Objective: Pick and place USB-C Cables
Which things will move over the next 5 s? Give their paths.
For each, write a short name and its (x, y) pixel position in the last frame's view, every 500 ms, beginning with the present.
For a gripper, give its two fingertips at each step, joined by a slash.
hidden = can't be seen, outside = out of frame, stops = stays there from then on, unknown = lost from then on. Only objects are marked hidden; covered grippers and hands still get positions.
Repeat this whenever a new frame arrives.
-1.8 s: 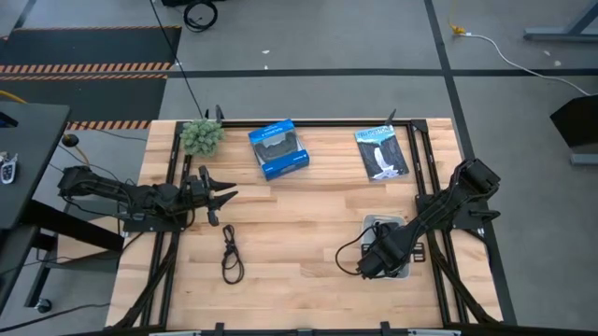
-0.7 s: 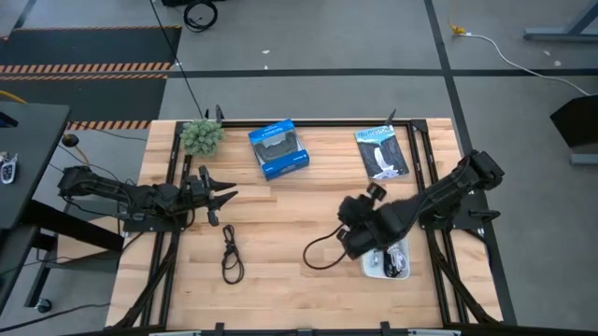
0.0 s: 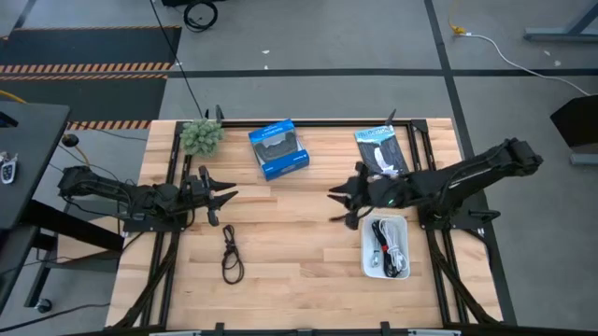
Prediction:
black coiled cable: (232, 255) (232, 255) (232, 255) (232, 255) (232, 255) (232, 255) (232, 255) (232, 255) (236, 254) (260, 237) (284, 215)
robot's left gripper: (236, 185)/(238, 192) (237, 188)/(237, 191) (242, 199)/(241, 201) (249, 235)/(251, 237) (223, 267)/(228, 270) (216, 257)/(226, 263) (220, 251)/(235, 254) (224, 251)/(239, 255) (225, 258)/(231, 261) (241, 253)/(243, 256) (286, 210)/(288, 214)
robot's right gripper: (327, 196)/(328, 191) (341, 195)/(341, 189) (342, 184)/(343, 178) (341, 170)/(343, 165) (341, 173)/(342, 167) (341, 175)/(342, 169) (341, 175)/(342, 170) (341, 176)/(342, 170) (341, 176)/(342, 170) (340, 183)/(341, 178) (330, 203)/(330, 197)

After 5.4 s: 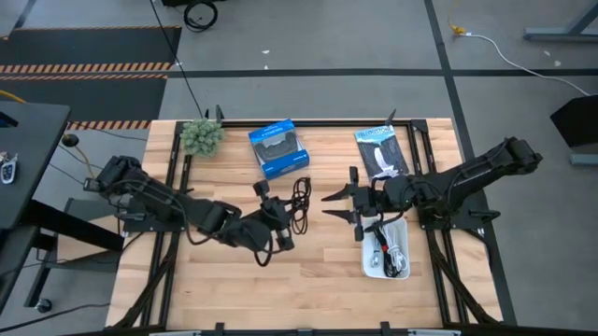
black coiled cable: (300, 205) (308, 201) (316, 201) (316, 202) (317, 201) (331, 183) (348, 207) (368, 230) (388, 249) stops
robot's left gripper: (298, 200)/(300, 205) (307, 195)/(308, 199) (314, 195)/(316, 200) (315, 197)/(317, 202) (314, 196)/(318, 208) (301, 192)/(304, 207) (284, 193)/(285, 204) (277, 221)/(276, 230) stops
robot's right gripper: (322, 210)/(321, 201) (321, 213)/(321, 193) (316, 209)/(315, 189) (312, 207)/(312, 191) (312, 204)/(312, 194) (325, 188)/(327, 179) (341, 207)/(344, 200) (363, 234)/(367, 229) (380, 238)/(385, 234) (376, 246)/(381, 241) (375, 244)/(381, 239)

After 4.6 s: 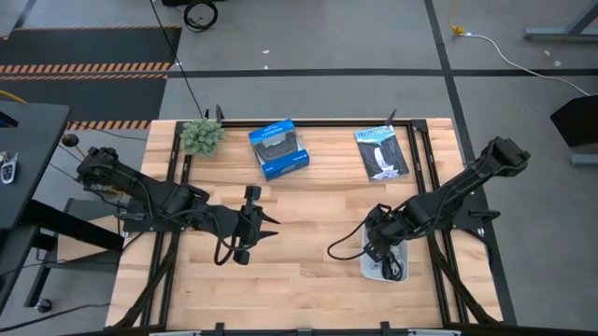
robot's left gripper: (279, 223)/(277, 232) (279, 223)/(277, 232) (279, 223)/(277, 232) (279, 222)/(277, 232) (279, 222)/(277, 232) (276, 220)/(275, 229) (254, 191)/(254, 202) (238, 186)/(238, 196) (246, 191)/(246, 200) (232, 165)/(235, 172) (233, 167)/(236, 174)
robot's right gripper: (375, 247)/(380, 241) (376, 243)/(382, 239) (378, 245)/(384, 240) (378, 247)/(387, 239) (377, 246)/(387, 239) (376, 221)/(381, 211) (379, 196)/(379, 186) (378, 195)/(377, 184) (375, 200)/(374, 188) (375, 195)/(375, 183) (379, 191)/(379, 180)

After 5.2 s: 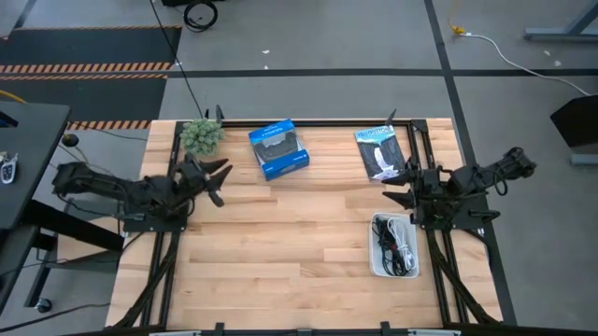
robot's left gripper: (228, 160)/(232, 166) (221, 154)/(225, 159) (217, 160)/(220, 166) (224, 181)/(225, 188) (229, 185)/(229, 192) (232, 180)/(233, 186) (232, 181)/(234, 188) (234, 188)/(234, 195) stops
robot's right gripper: (381, 193)/(381, 182) (386, 189)/(386, 178) (386, 192)/(385, 181) (384, 197)/(383, 186) (382, 197)/(381, 186) (381, 196)/(381, 185) (378, 201)/(378, 190) (378, 213)/(376, 202) (375, 210)/(373, 199) stops

